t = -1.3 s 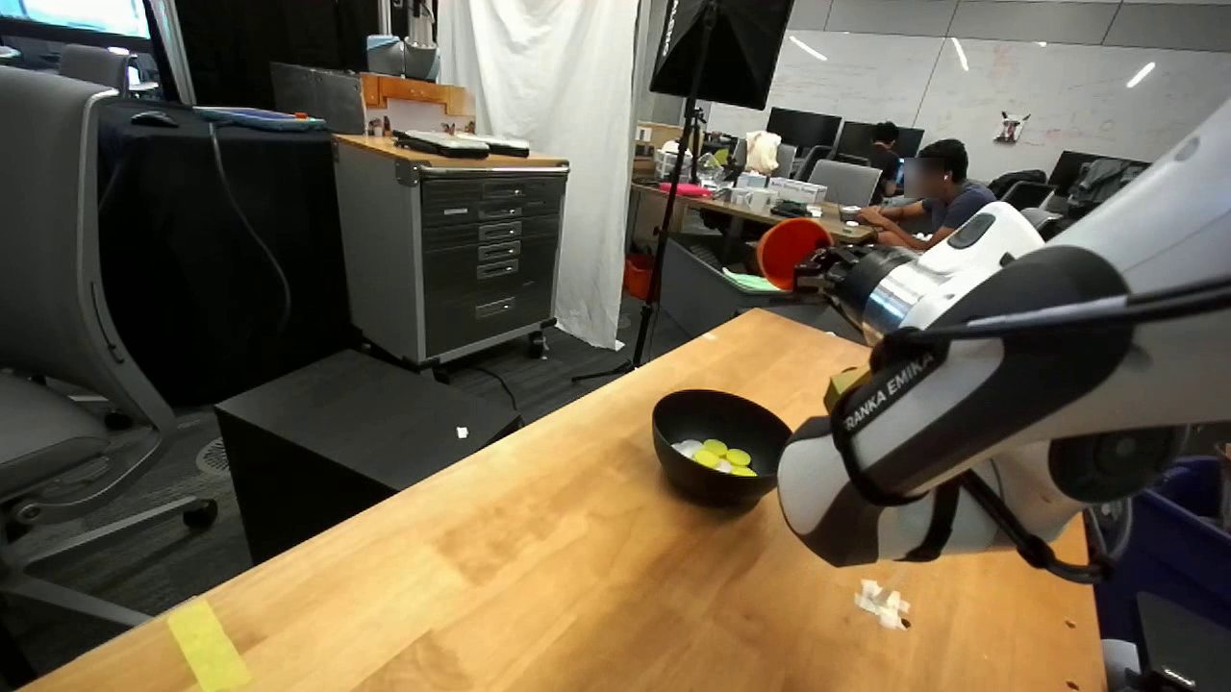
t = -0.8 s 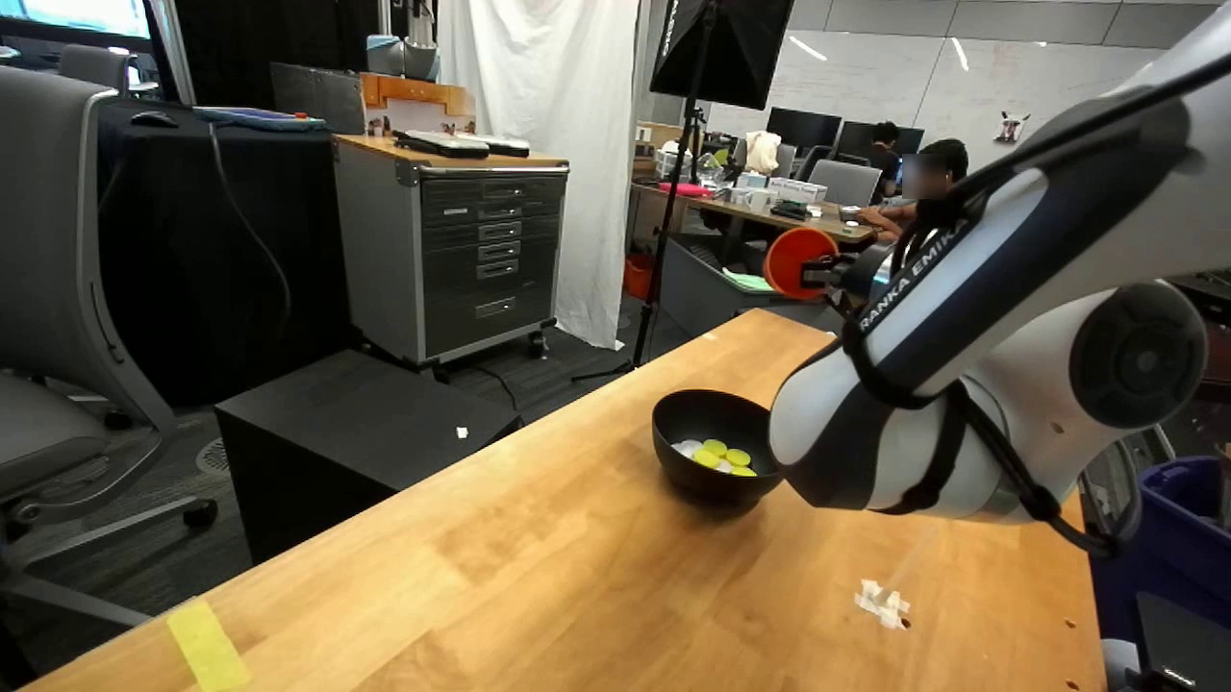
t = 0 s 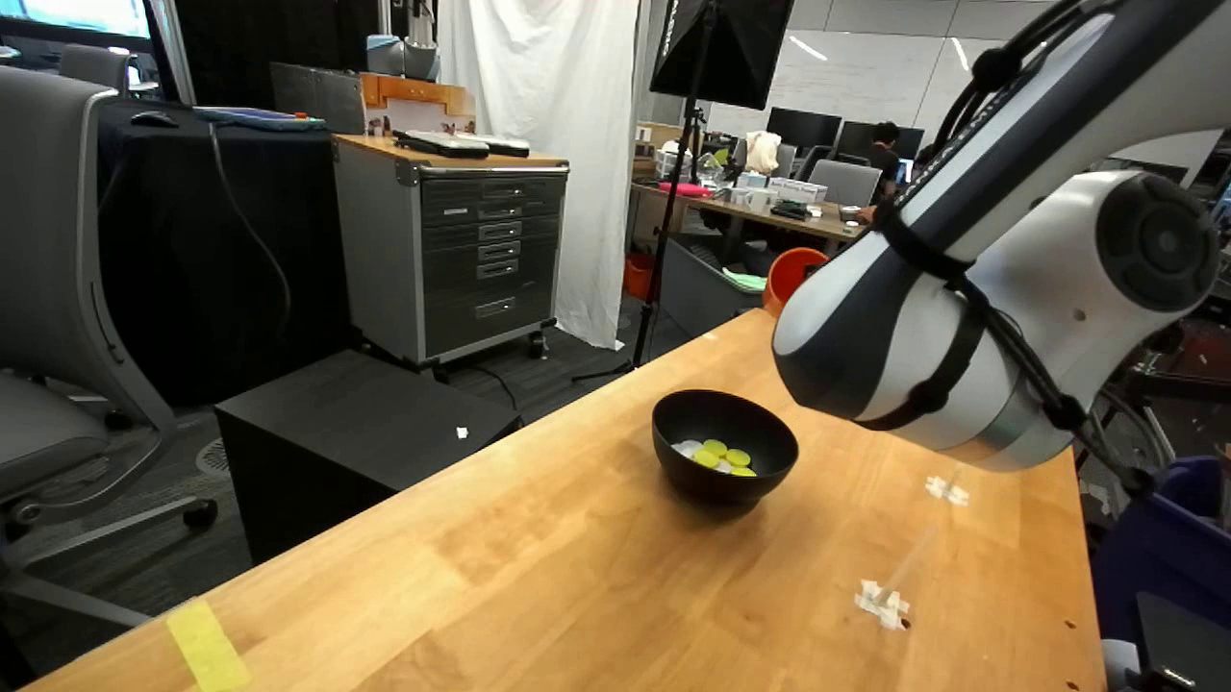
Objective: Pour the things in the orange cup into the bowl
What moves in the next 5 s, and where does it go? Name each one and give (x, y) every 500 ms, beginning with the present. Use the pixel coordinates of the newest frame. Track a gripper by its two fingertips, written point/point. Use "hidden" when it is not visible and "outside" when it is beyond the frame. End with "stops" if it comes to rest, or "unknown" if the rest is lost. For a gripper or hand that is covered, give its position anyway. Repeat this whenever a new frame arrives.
orange plastic cup: (798, 286) (800, 295) (802, 316) (817, 370) (850, 449) (861, 475) (857, 480) (869, 489) (892, 494) stops
gripper: (825, 284)/(821, 284) (831, 288)/(827, 288) (827, 310)/(823, 310) (841, 358)/(838, 358) (874, 441)/(871, 441) (894, 468)/(891, 469) (882, 455)/(879, 455) (886, 437)/(879, 438) (895, 431)/(873, 431) (915, 420)/(866, 419) (939, 437)/(898, 442)

